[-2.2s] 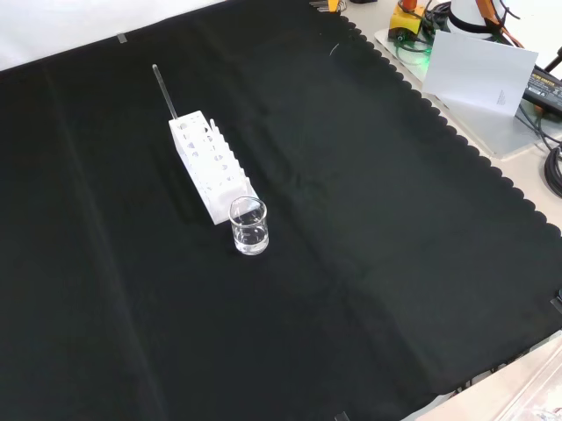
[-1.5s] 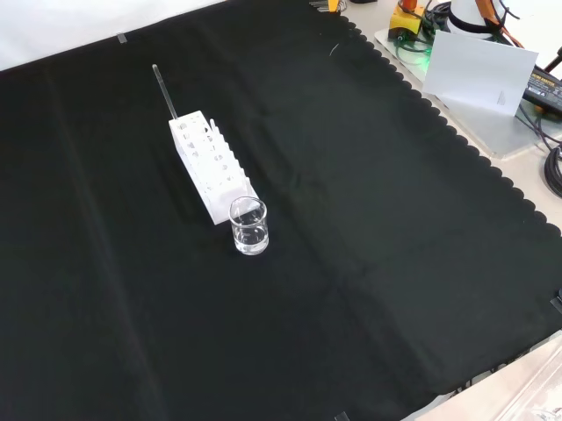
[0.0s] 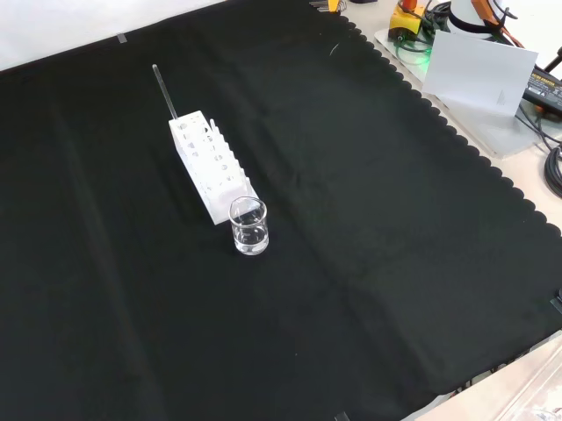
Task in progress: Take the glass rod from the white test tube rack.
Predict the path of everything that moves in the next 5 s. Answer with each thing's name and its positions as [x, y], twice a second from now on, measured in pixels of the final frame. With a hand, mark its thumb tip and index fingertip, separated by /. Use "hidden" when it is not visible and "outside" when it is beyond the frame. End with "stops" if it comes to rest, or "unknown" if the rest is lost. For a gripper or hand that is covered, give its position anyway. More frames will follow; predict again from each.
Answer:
white and black robot hand: outside outside outside outside [141, 44]/[87, 38] [144, 57]/[95, 55] [156, 62]/[113, 62] [162, 68]/[125, 69] [162, 73]/[131, 74] [162, 77]/[136, 80] [160, 83]/[141, 86]

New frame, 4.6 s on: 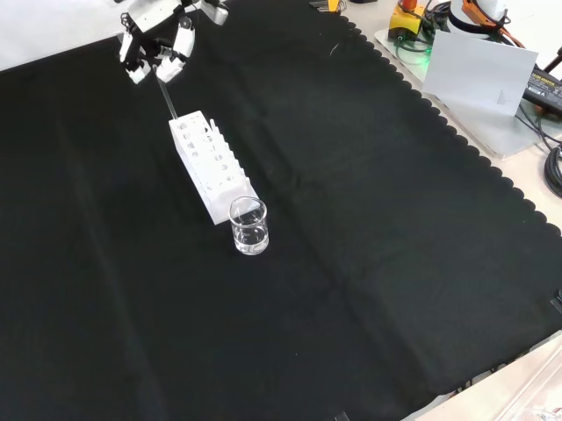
glass rod: [173, 113] [173, 112] [173, 111] [172, 109] [172, 109] [172, 109] [172, 109] [172, 109] [171, 109] [167, 100] [160, 86]
white and black robot hand: [162, 78]/[137, 81] [159, 83]/[142, 86] [159, 82]/[143, 86] [161, 79]/[136, 83] [166, 78]/[138, 83] [167, 78]/[141, 84] [167, 78]/[142, 84] [164, 78]/[143, 84] [161, 78]/[147, 83] [158, 67]/[146, 71] [157, 50]/[143, 52]

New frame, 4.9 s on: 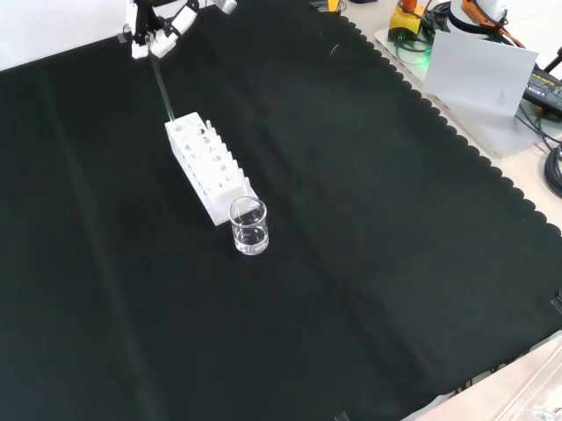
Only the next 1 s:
glass rod: [162, 88] [153, 78] [169, 68]
white and black robot hand: [155, 54]/[141, 56] [162, 38]/[149, 38] [175, 25]/[162, 25]

